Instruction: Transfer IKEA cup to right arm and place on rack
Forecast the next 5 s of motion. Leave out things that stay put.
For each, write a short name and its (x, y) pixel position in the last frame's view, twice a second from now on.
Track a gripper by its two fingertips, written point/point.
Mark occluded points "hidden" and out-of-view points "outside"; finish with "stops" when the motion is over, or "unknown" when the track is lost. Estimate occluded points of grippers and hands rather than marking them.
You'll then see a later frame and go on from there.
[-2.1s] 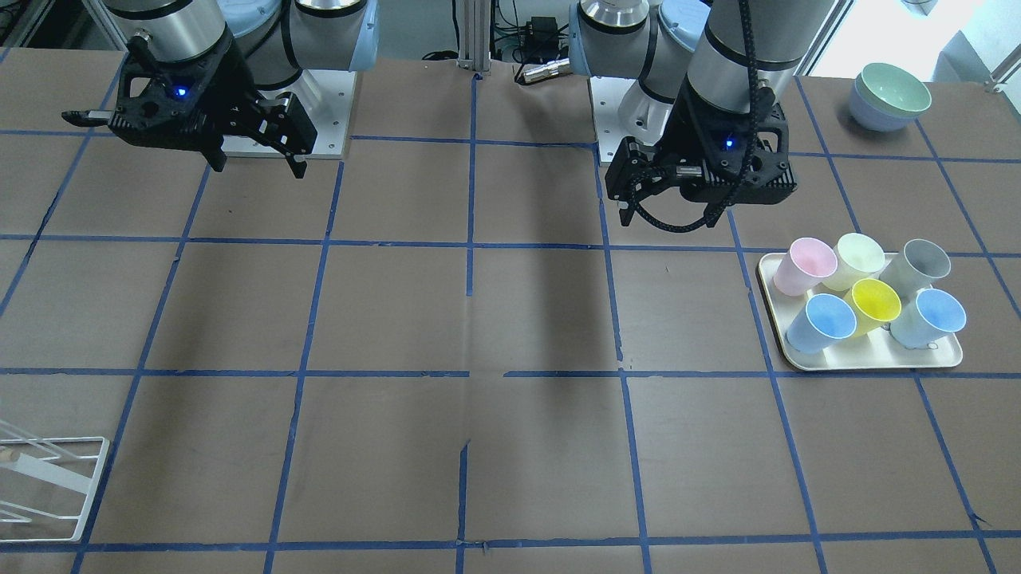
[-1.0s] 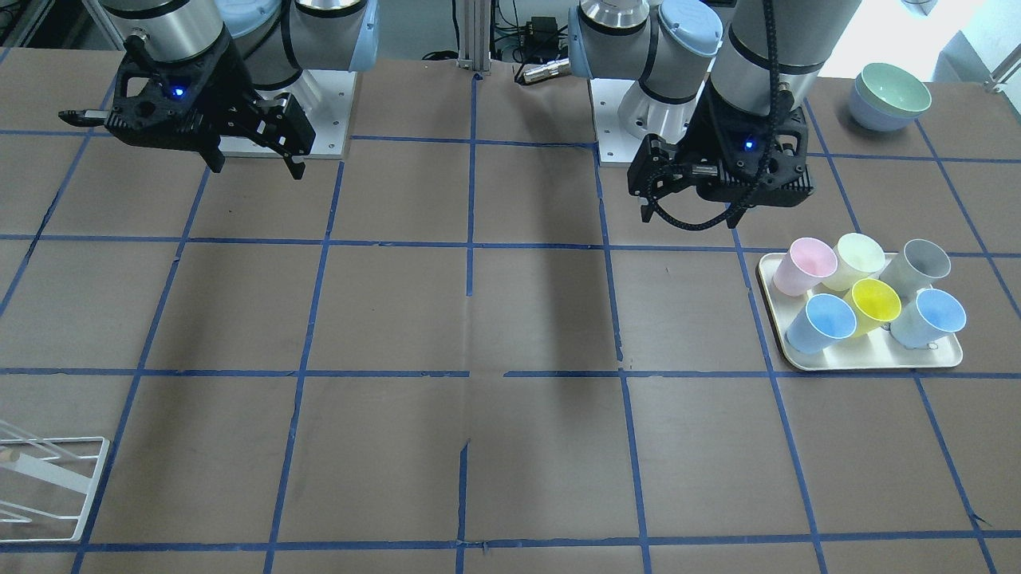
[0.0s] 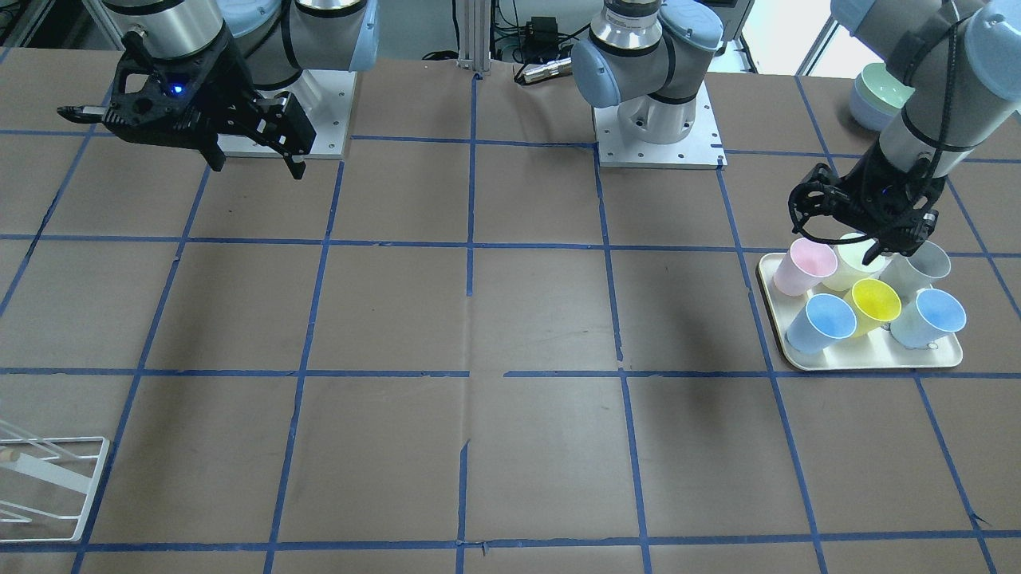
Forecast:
pink cup: (806, 265) (806, 265) (806, 265) (806, 265) (806, 265) (806, 265) (804, 265) (799, 264) (783, 260) (743, 252) (677, 246)
robot's left gripper: (859, 259)/(795, 231) (868, 266)/(815, 236) (856, 274)/(807, 243) (849, 282)/(807, 255) (839, 286)/(801, 261) (836, 288)/(798, 263) (829, 287)/(801, 268) (816, 278)/(814, 277) (820, 272)/(819, 272) (795, 253)/(794, 253) (703, 260)/(702, 259)
robot's right gripper: (302, 175)/(230, 168) (298, 176)/(226, 168) (297, 171)/(223, 164) (295, 154)/(221, 147) (296, 153)/(221, 145) (297, 147)/(222, 140) (298, 147)/(224, 140) (300, 146)/(226, 140) (299, 137)/(225, 131) (305, 137)/(232, 132) (348, 123)/(284, 138)

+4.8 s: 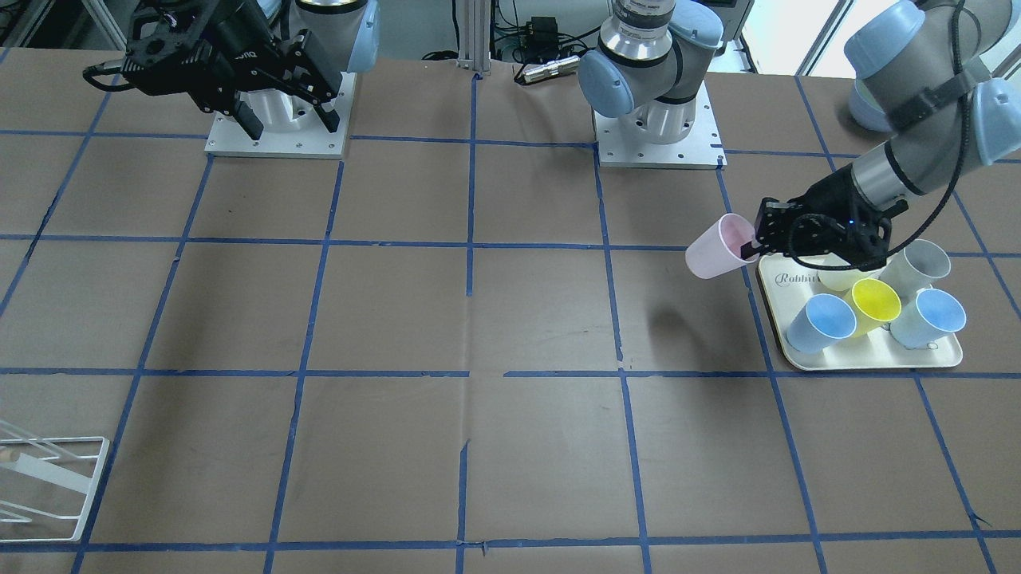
pink cup: (719, 247) (616, 244) (548, 210) (493, 113) (470, 78) (460, 74) (450, 70) (451, 71) (452, 72) (453, 73) (386, 99)
robot's left gripper: (749, 255)/(748, 255) (639, 258)/(639, 257) (554, 217)/(554, 216) (511, 130)/(510, 129) (488, 103)/(488, 101) (475, 101)/(475, 100) (473, 101)/(473, 99) (473, 102)/(473, 101) (473, 103)/(473, 101) (474, 104)/(474, 102) (478, 119)/(475, 84)
robot's right gripper: (334, 130)/(265, 137) (362, 97)/(315, 129) (367, 78)/(346, 129) (357, 113)/(359, 155) (349, 102)/(366, 138) (359, 56)/(382, 105) (385, 39)/(402, 98) (411, 38)/(423, 93) (430, 38)/(437, 85) (436, 46)/(441, 83) (386, 65)/(398, 99)

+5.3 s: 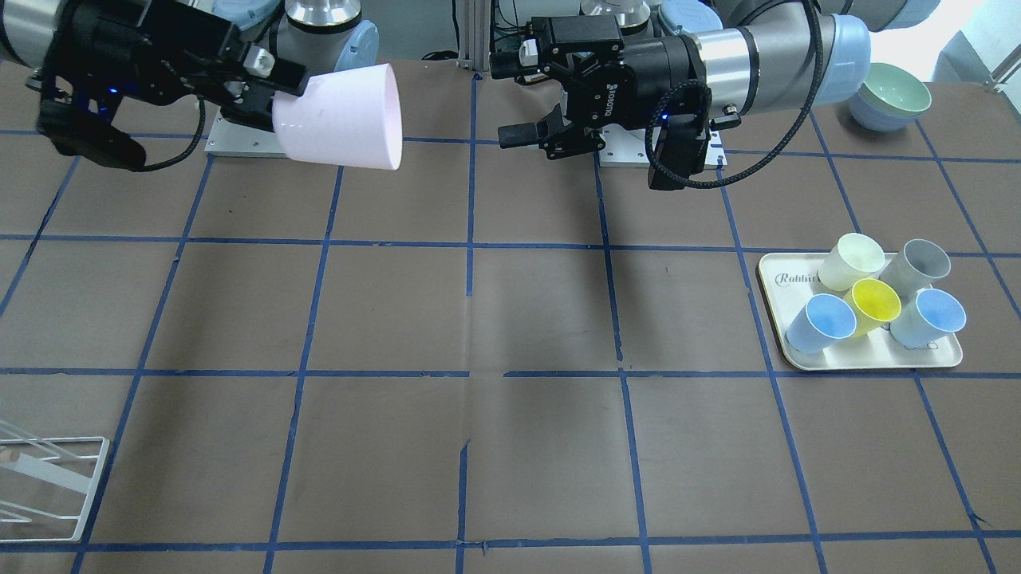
pink cup: (338, 118) (273, 149) (205, 181) (102, 225) (32, 286) (5, 362) (2, 383) (0, 403) (3, 408) (8, 414) (18, 418)
robot's left gripper: (495, 134)/(487, 72) (547, 185)/(509, 135) (616, 219)/(551, 195) (704, 228)/(629, 225) (724, 217)/(648, 218) stops
robot's right gripper: (319, 86)/(339, 120) (245, 137)/(247, 159) (196, 153)/(166, 161) (113, 180)/(66, 181) (35, 274)/outside (1, 336)/outside outside outside outside (5, 400)/outside (16, 403)/outside

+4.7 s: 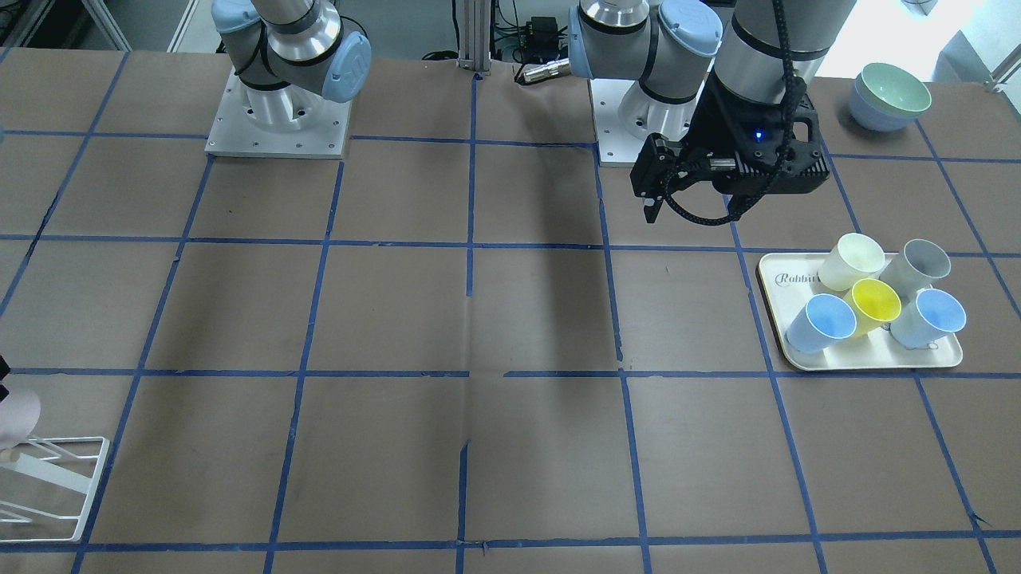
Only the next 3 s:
robot's right gripper: (10, 402)/outside (21, 404)/outside (29, 406)/outside (33, 369)/outside (73, 267)/(0, 256) (188, 215)/(111, 207) (242, 194)/(164, 190)

